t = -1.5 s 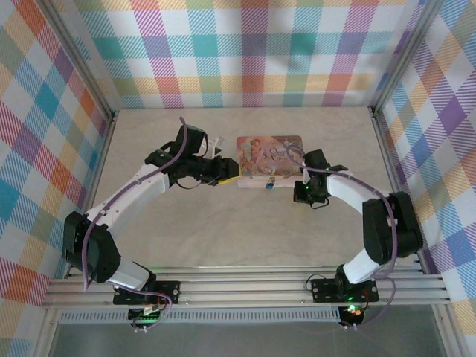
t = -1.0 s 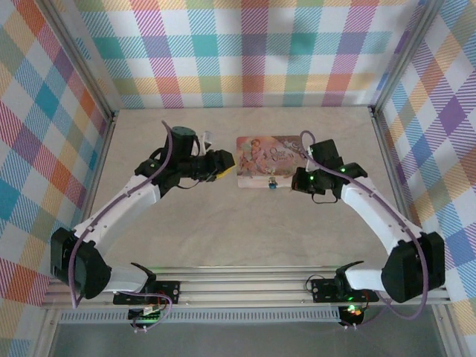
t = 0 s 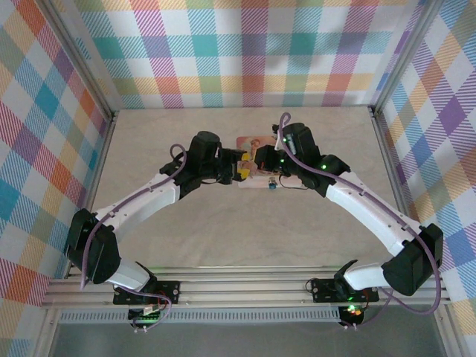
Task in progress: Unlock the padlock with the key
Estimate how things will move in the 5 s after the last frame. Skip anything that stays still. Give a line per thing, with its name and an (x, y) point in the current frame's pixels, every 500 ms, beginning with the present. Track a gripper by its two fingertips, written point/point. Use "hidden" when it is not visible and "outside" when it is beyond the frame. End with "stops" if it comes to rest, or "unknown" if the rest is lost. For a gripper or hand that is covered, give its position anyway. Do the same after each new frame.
small silver key: (253, 161) (252, 161) (252, 161) (251, 161) (251, 158) (245, 148) (247, 128) (248, 134) (249, 138) (251, 141) (253, 144)
robot's left gripper: (249, 170)/(249, 159) (256, 168)/(257, 159) (259, 163)/(259, 157) (259, 166)/(259, 156) (258, 161)/(258, 158) (244, 148)/(244, 148) (245, 125)/(245, 125) (246, 136)/(246, 136) (250, 140)/(250, 140) (252, 143)/(252, 143) (253, 145)/(253, 145)
robot's right gripper: (256, 156)/(256, 156) (255, 154)/(256, 154) (256, 155)/(256, 155) (257, 156)/(257, 156) (256, 157)/(257, 157) (263, 157)/(269, 159) (263, 146)/(270, 149) (257, 135)/(261, 138) (250, 134)/(253, 137) (251, 138)/(255, 141) (254, 140)/(254, 140)

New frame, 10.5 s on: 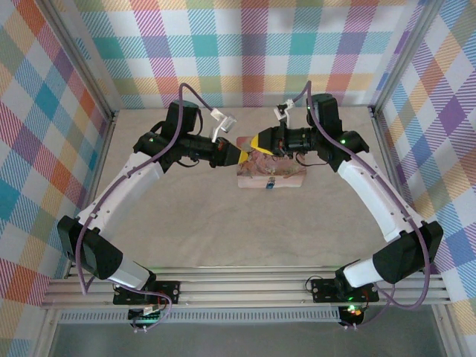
robot's left gripper: (246, 156)/(246, 156) (245, 157)/(245, 157) (245, 156)/(245, 157) (245, 150)/(246, 150) (246, 148)/(246, 148) (245, 145)/(245, 145) (244, 146)/(244, 146) (243, 151)/(243, 151) (243, 155)/(243, 155) (242, 154)/(242, 154) (237, 155)/(242, 152)
robot's right gripper: (251, 144)/(252, 145) (251, 147)/(252, 148) (251, 149)/(252, 151) (252, 150)/(253, 151) (251, 149)/(253, 150) (248, 154)/(251, 157) (249, 155)/(252, 157) (249, 148)/(251, 150) (247, 147)/(251, 151) (246, 154)/(249, 157) (247, 156)/(248, 156)

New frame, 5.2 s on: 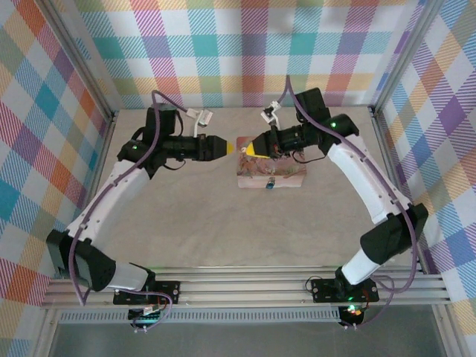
small silver key: (243, 150) (246, 165) (249, 177) (251, 176) (252, 166) (253, 158) (251, 153) stops
robot's left gripper: (228, 150)/(233, 149) (243, 168)/(246, 174) (247, 175)/(248, 176) (249, 177)/(249, 177) (250, 166)/(250, 166) (247, 156)/(247, 156) (246, 152)/(246, 152) (245, 151)/(245, 151) stops
robot's right gripper: (248, 153)/(248, 153) (254, 173)/(255, 173) (253, 178)/(253, 178) (251, 177)/(254, 177) (258, 156)/(263, 160) (259, 151)/(263, 156) (258, 147)/(260, 150) (256, 148)/(258, 151) (254, 148)/(257, 152) (251, 144)/(253, 149) (250, 142)/(250, 144)

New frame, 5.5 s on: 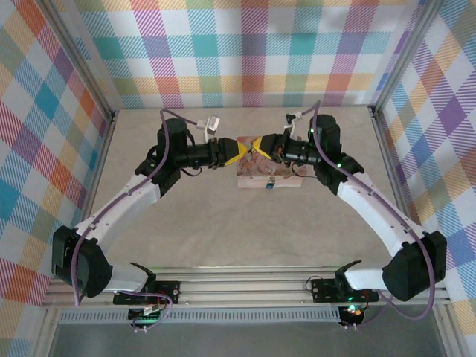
small silver key: (250, 151) (270, 155) (276, 158) (276, 158) (277, 158) (277, 157) (275, 154) (273, 152) (272, 152) stops
robot's left gripper: (243, 153)/(245, 150) (251, 160)/(258, 165) (268, 162)/(275, 173) (274, 160)/(280, 170) (278, 165)/(278, 165) (278, 165)/(278, 165) (270, 153)/(270, 153) (272, 156)/(272, 156) (272, 155)/(272, 155) (259, 149)/(263, 150) (266, 152)/(268, 150)
robot's right gripper: (254, 145)/(254, 145) (277, 153)/(277, 154) (279, 156)/(279, 156) (280, 158)/(280, 159) (281, 159)/(281, 159) (278, 153)/(283, 160) (281, 143)/(287, 151) (272, 142)/(273, 144) (271, 143)/(271, 143) (271, 142)/(272, 142) (270, 136)/(270, 136)

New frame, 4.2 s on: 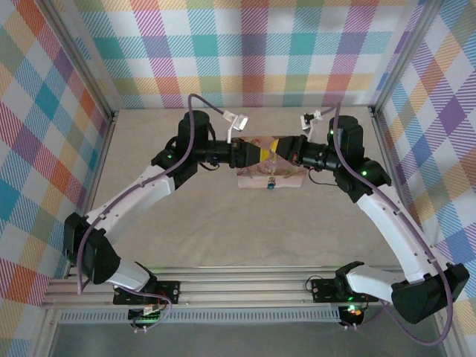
small silver key: (271, 152) (268, 148) (272, 150) (274, 150) (273, 153) (264, 166) (254, 179) (237, 198) (230, 205) stops
robot's left gripper: (264, 152)/(267, 154) (263, 149)/(265, 149) (269, 153)/(270, 151) (271, 150)/(272, 149) (273, 150)/(274, 150) (270, 155)/(270, 155) (246, 187)/(246, 187) (231, 206)/(231, 206) (227, 210)/(227, 210) (226, 212)/(226, 212) (228, 208)/(228, 208)
robot's right gripper: (271, 146)/(272, 146) (271, 139)/(271, 139) (270, 134)/(270, 134) (270, 136)/(270, 136) (271, 134)/(271, 134) (271, 141)/(278, 144) (273, 170)/(284, 172) (265, 188)/(279, 189) (264, 187)/(276, 188) (268, 184)/(274, 184) (268, 185)/(273, 185)

